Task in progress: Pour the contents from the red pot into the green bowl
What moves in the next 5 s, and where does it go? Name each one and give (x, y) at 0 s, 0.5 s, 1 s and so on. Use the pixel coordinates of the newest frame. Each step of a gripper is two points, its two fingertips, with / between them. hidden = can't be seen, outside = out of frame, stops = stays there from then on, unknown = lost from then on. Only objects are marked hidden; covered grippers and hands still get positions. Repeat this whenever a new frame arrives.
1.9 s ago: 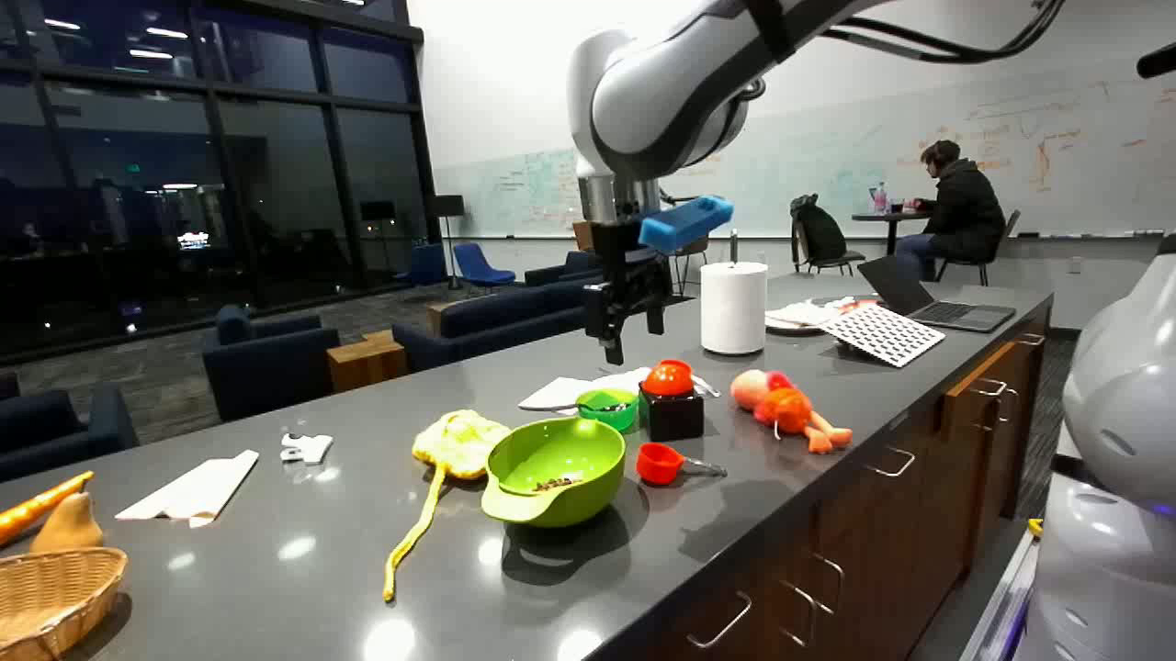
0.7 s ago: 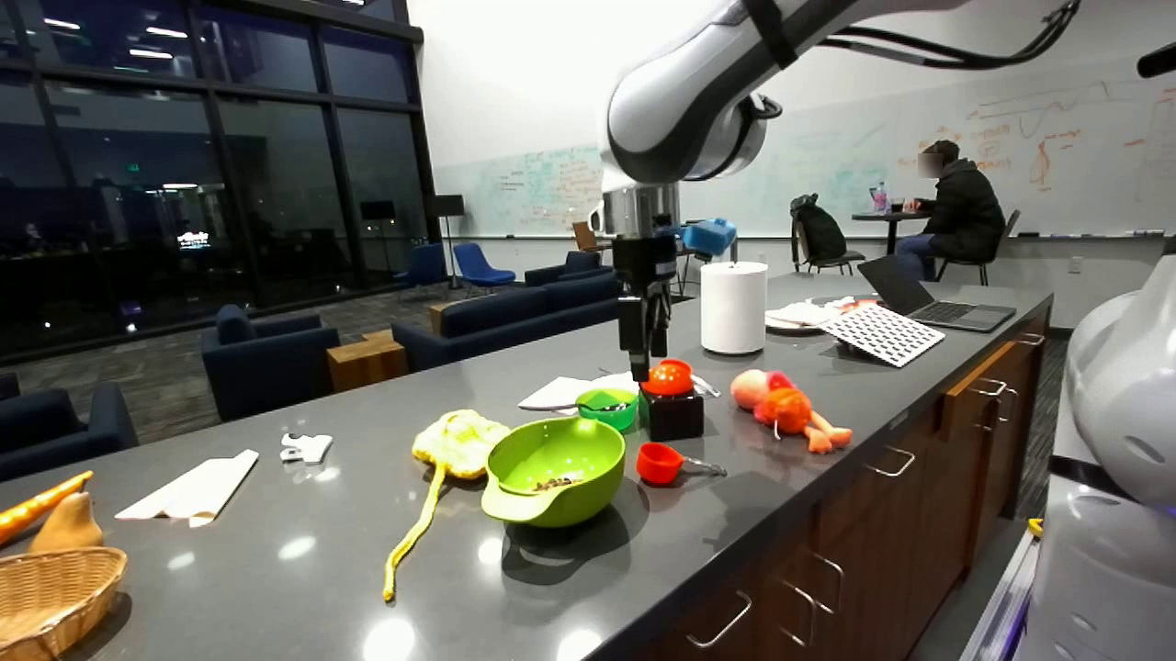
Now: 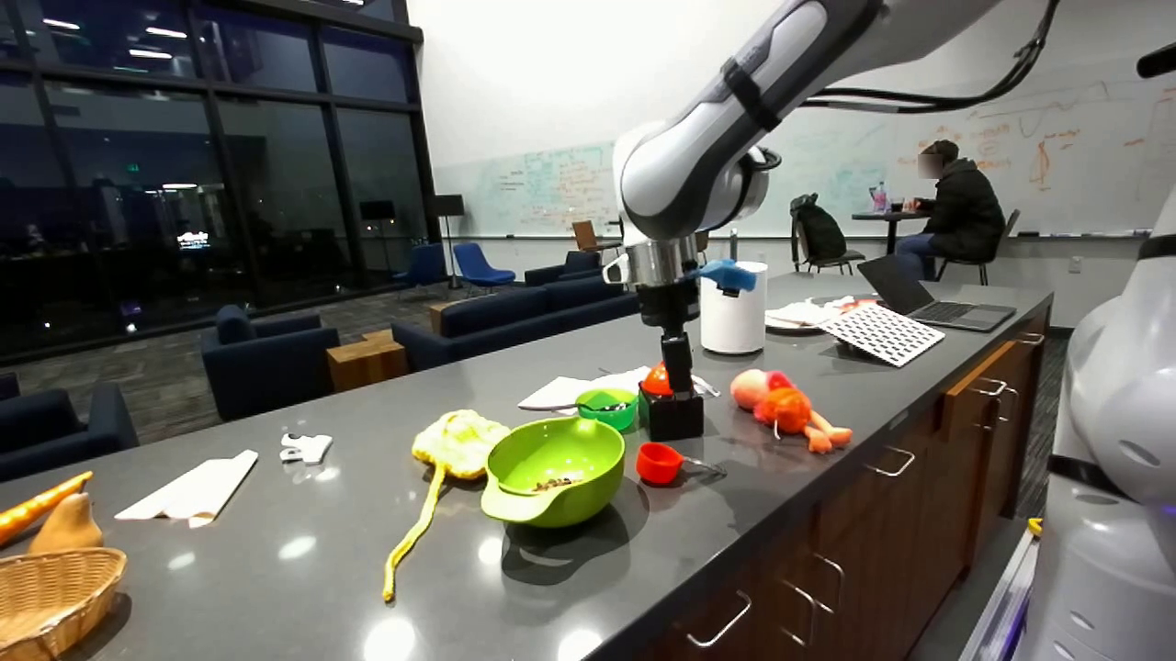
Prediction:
gripper: (683, 395)/(686, 417) (682, 395)/(685, 417) (690, 393)/(691, 415) (689, 403)/(688, 426) (697, 418)/(695, 440) (702, 429)/(703, 450) (700, 430)/(702, 450) (698, 436)/(712, 453) (685, 434)/(698, 456) (690, 447)/(700, 471) (694, 459)/(705, 484)

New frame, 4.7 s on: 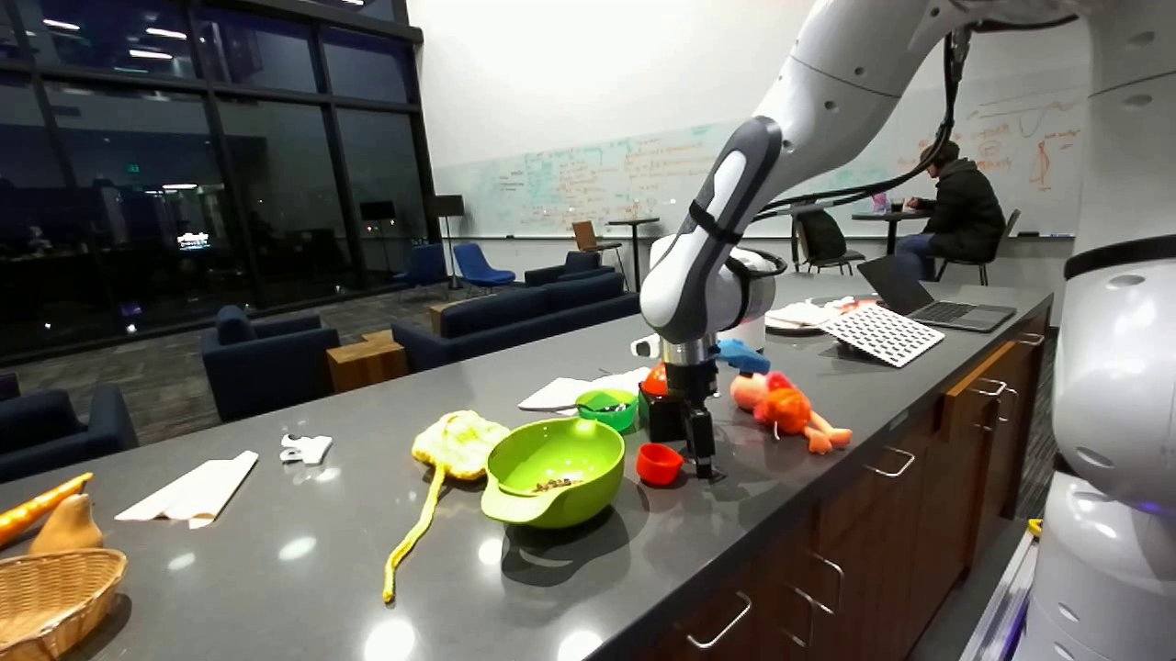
red measuring cup: (667, 465) (667, 465) (667, 465) (664, 463) (660, 461) (655, 444) (659, 415) (649, 387) (621, 400) (606, 411) (593, 421)
gripper: (694, 453)/(704, 478) (694, 460)/(704, 485) (693, 460)/(699, 476) (691, 465)/(693, 470) (693, 465)/(695, 470) (690, 443)/(693, 448) (695, 412)/(698, 417) (688, 381)/(692, 385) (660, 398)/(665, 401) (644, 422)/(652, 422) (630, 437)/(638, 433)

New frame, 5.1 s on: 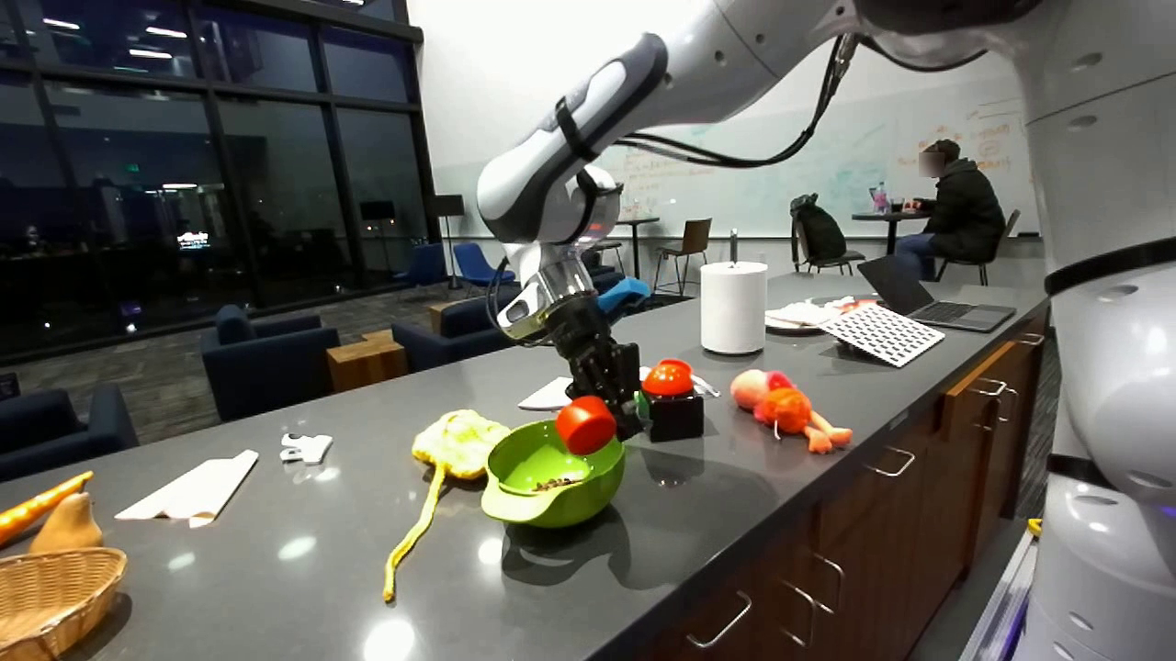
red measuring cup: (590, 424) (576, 418) (565, 412) (576, 403) (585, 394) (590, 389) (594, 384) (595, 387) stops
gripper: (628, 440)/(636, 435) (613, 440)/(620, 434) (600, 431)/(607, 423) (604, 424)/(611, 415) (624, 415)/(629, 405) (631, 405)/(635, 394) (635, 397)/(638, 386) (638, 398)/(640, 386) (642, 391)/(644, 380) stops

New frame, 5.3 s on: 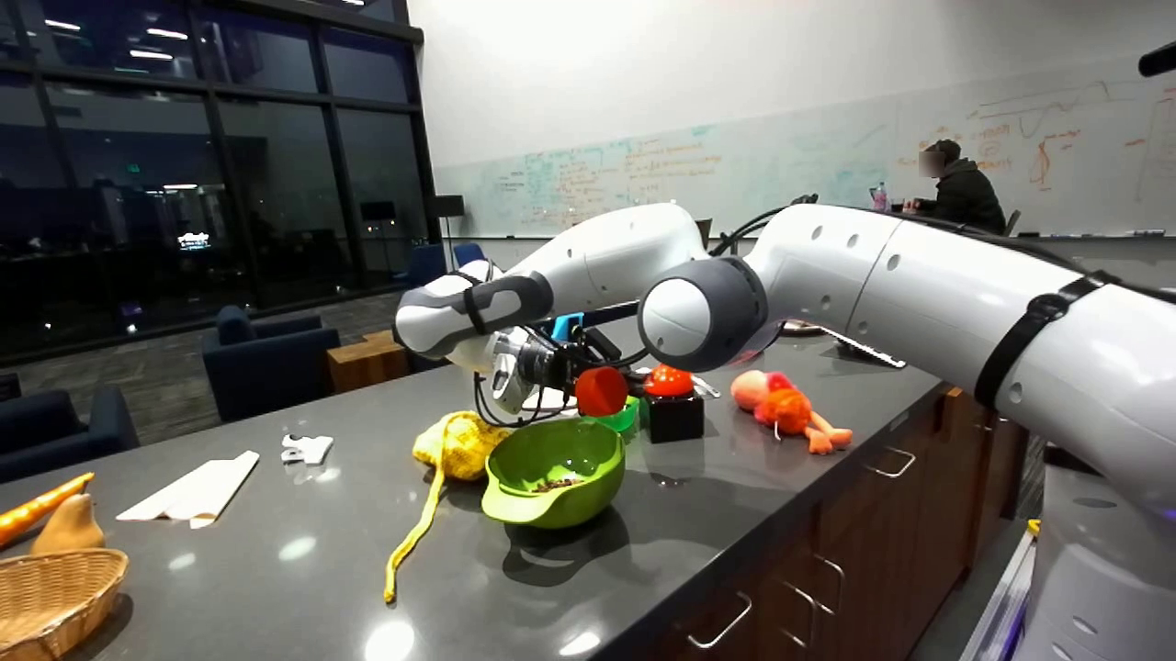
red measuring cup: (603, 391) (603, 395) (601, 397) (605, 395) (602, 393) (593, 391) (563, 390) (531, 384) (509, 360) (503, 344) (520, 350)
gripper: (645, 392)/(646, 381) (644, 396)/(645, 385) (644, 394)/(645, 383) (645, 388)/(645, 377) (647, 386)/(647, 375) (635, 388)/(636, 377) (599, 397)/(603, 388) (565, 391)/(571, 384) (537, 364)/(543, 360) (532, 342)/(536, 342) (551, 340)/(554, 342)

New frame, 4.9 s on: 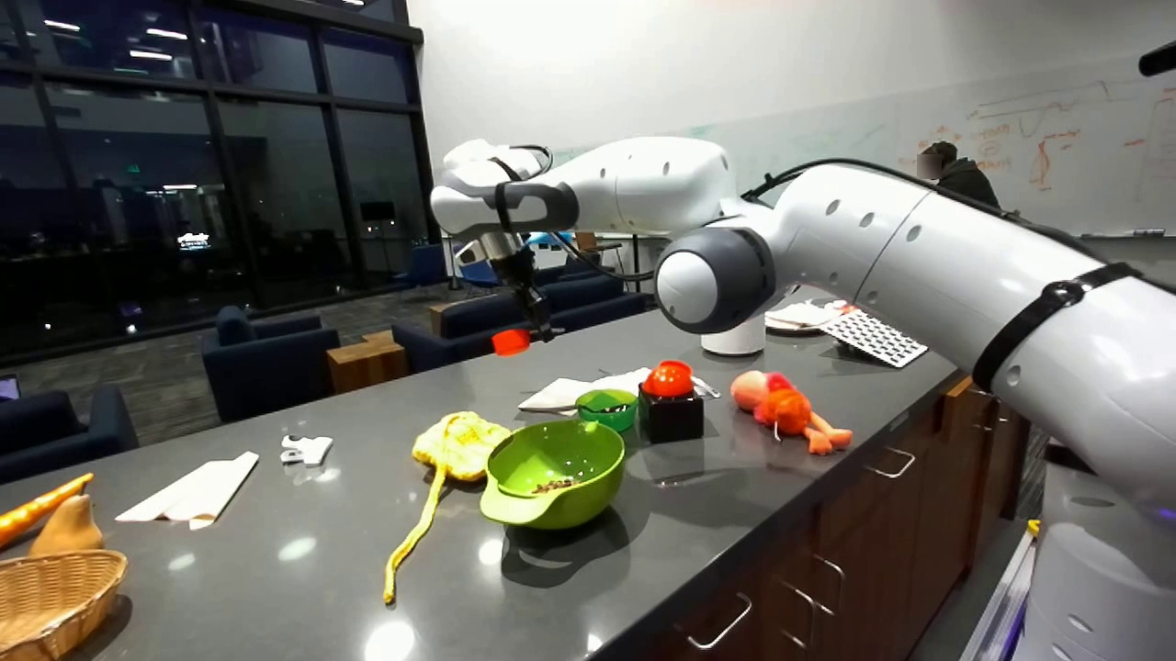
red measuring cup: (516, 342) (528, 374) (534, 384) (539, 392) (544, 399) stops
gripper: (546, 337)/(550, 339) (557, 363)/(559, 367) (566, 386)/(566, 390) (570, 392)/(570, 397) (573, 393)/(573, 403) (573, 382)/(573, 403) (559, 370)/(559, 385) (560, 344)/(554, 357) (573, 330)/(563, 340) (581, 313)/(562, 323) (585, 284)/(555, 296)

